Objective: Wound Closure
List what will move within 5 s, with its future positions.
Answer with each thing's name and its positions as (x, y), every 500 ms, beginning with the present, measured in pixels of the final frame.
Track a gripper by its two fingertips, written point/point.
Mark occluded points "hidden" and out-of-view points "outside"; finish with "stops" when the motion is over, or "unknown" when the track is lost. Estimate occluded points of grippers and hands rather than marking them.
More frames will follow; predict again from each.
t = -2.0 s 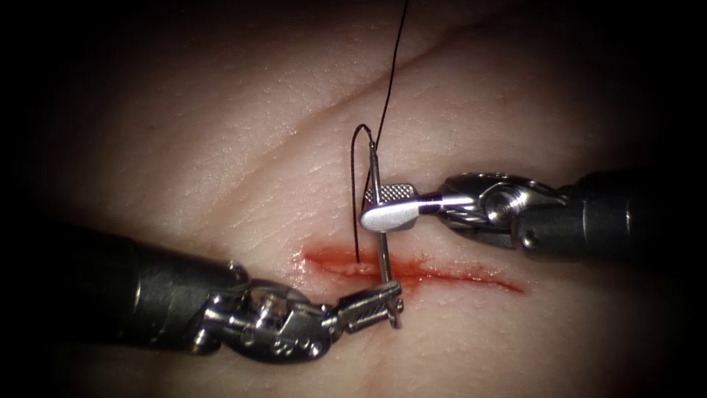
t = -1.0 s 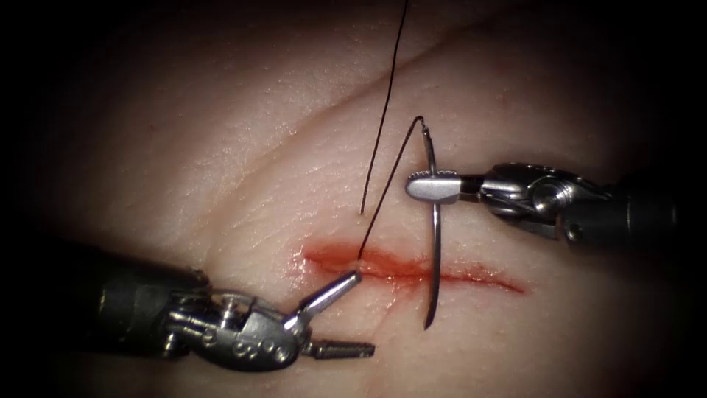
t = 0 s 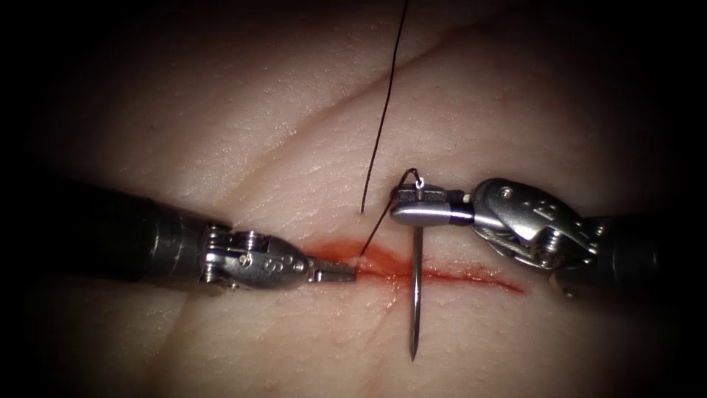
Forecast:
curved metal suture needle: (418, 271) (399, 265) (389, 230) (378, 224) (369, 240) (365, 256) (370, 254) (369, 249) (361, 240) (360, 237) (359, 233)
black suture thread: (377, 151) (373, 144) (373, 142) (372, 147) (373, 158) (374, 161) (372, 171) (370, 176) (371, 174) (372, 169) (372, 165)
left gripper: (356, 270)/(356, 277) (356, 261)/(356, 266) (348, 275)/(346, 280) (353, 276)/(350, 283) (351, 280)/(346, 289) (348, 286)/(342, 296) (346, 321)/(342, 331) (343, 345)/(341, 356) (339, 351)/(338, 363) stops
right gripper: (393, 193)/(392, 211) (379, 187)/(379, 210) (380, 150)/(377, 172) (372, 156)/(368, 180) (357, 184)/(353, 207) (351, 207)/(346, 228) (357, 205)/(353, 226) (357, 200)/(353, 220) (350, 190)/(345, 210) (351, 180)/(346, 201) (351, 170)/(347, 191)

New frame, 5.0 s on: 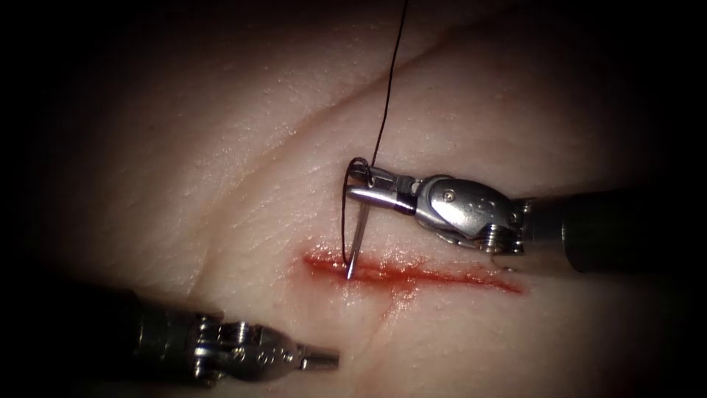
curved metal suture needle: (359, 233) (360, 235) (360, 235) (357, 244) (353, 259) (350, 276) (346, 287) (344, 299) (343, 313) (339, 333) (334, 351)
black suture thread: (372, 165) (372, 164) (370, 159) (365, 161) (361, 169) (360, 181) (359, 190) (363, 190) (371, 185) (374, 189) (369, 203)
left gripper: (339, 354)/(338, 366) (338, 355)/(337, 367) (337, 358)/(336, 370) (341, 361)/(339, 372) (340, 367)/(338, 376) (332, 375)/(330, 383) (325, 381)/(323, 390) (321, 385)/(318, 394) (317, 387)/(315, 395) (315, 385)/(313, 394) (319, 377)/(317, 387)
right gripper: (351, 170)/(347, 191) (347, 173)/(344, 192) (343, 174)/(342, 191) (336, 186)/(335, 201) (330, 205)/(329, 219) (326, 225)/(325, 238) (320, 238)/(318, 250) (318, 248)/(316, 262) (319, 256)/(315, 274) (314, 286)/(310, 304) (306, 324)/(305, 343)

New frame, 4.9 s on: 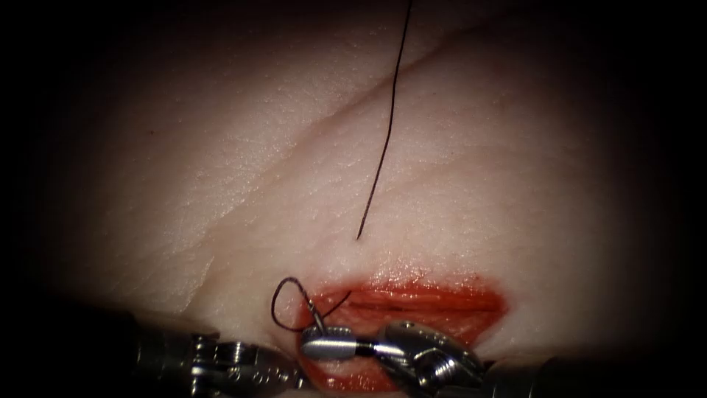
curved metal suture needle: (331, 353) (342, 345) (347, 317) (351, 289) (355, 266) (354, 267) (354, 281) (349, 321) (345, 370) (324, 364) (295, 348)
black suture thread: (368, 206) (373, 191) (368, 192) (363, 192) (359, 192) (359, 192) (364, 193) (366, 199) (364, 205) (367, 194) (368, 190)
left gripper: (316, 379)/(314, 389) (334, 366)/(333, 377) (337, 348)/(336, 360) (341, 330)/(340, 343) (347, 311)/(347, 335) (371, 312)/(370, 340) (379, 318)/(378, 342) (367, 351)/(364, 373) outside outside outside
right gripper: (303, 334)/(300, 347) (318, 284)/(324, 325) (349, 279)/(353, 328) (379, 275)/(383, 331) (404, 275)/(407, 336) (395, 277)/(394, 335) (386, 281)/(384, 338) (380, 285)/(377, 340) (379, 283)/(376, 339) (378, 287)/(373, 348) (361, 283)/(355, 345)

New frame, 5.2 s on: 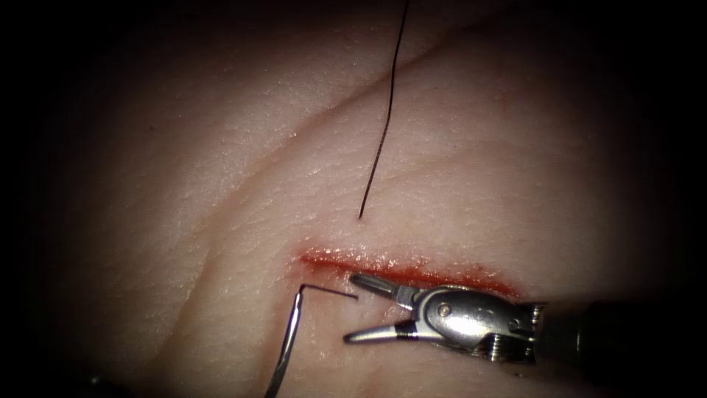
curved metal suture needle: (286, 348) (279, 349) (272, 349) (263, 349) (247, 348) (227, 299) (200, 255) (170, 237) (153, 225) (150, 223) (153, 230)
black suture thread: (367, 193) (366, 194) (365, 195) (363, 200) (353, 221) (340, 237) (323, 240) (305, 237) (294, 232) (293, 231) (299, 238)
left gripper: outside outside outside outside (222, 392)/(222, 397) (219, 333)/(222, 353) (198, 281)/(203, 310) (165, 260)/(171, 288) (149, 247)/(155, 275) (148, 245)/(154, 273) (152, 253)/(159, 280)
right gripper: (351, 279)/(345, 338) (347, 285)/(342, 326) (342, 290)/(339, 314) (342, 300)/(341, 309) (364, 325)/(362, 336) (347, 369)/(346, 377) (346, 378)/(341, 397) (371, 354)/(362, 397) (368, 323)/(358, 378) (355, 302)/(346, 358) outside

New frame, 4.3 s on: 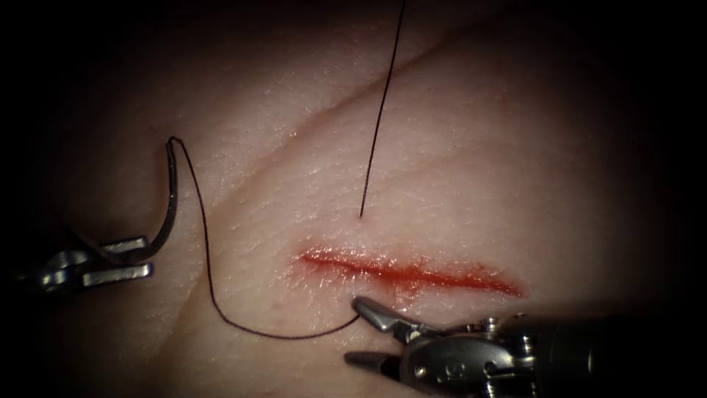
curved metal suture needle: (148, 220) (152, 227) (156, 234) (158, 238) (159, 239) (156, 240) stops
black suture thread: (291, 229) (297, 235) (303, 242) (304, 246) (298, 247) (293, 248) (296, 248) (294, 245) (285, 238) stops
left gripper: (146, 242)/(152, 270) (150, 250)/(157, 277) (155, 258)/(162, 285) (159, 263)/(165, 290) (161, 263)/(165, 290) (155, 265)/(161, 292) (154, 264)/(159, 292) (154, 265)/(160, 292) stops
right gripper: (355, 302)/(346, 358) outside outside outside (378, 327)/(367, 383) (361, 311)/(355, 365) (370, 326)/(367, 345) outside outside outside (372, 312)/(366, 362)

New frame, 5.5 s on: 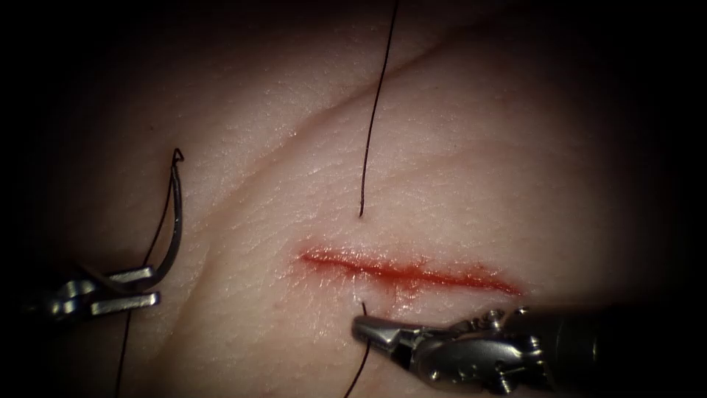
right gripper: (355, 323)/(353, 333) outside outside (382, 323)/(376, 371) (381, 305)/(374, 354) (366, 300)/(362, 347) (380, 343)/(378, 353) outside outside (377, 323)/(369, 374) (367, 297)/(360, 348)

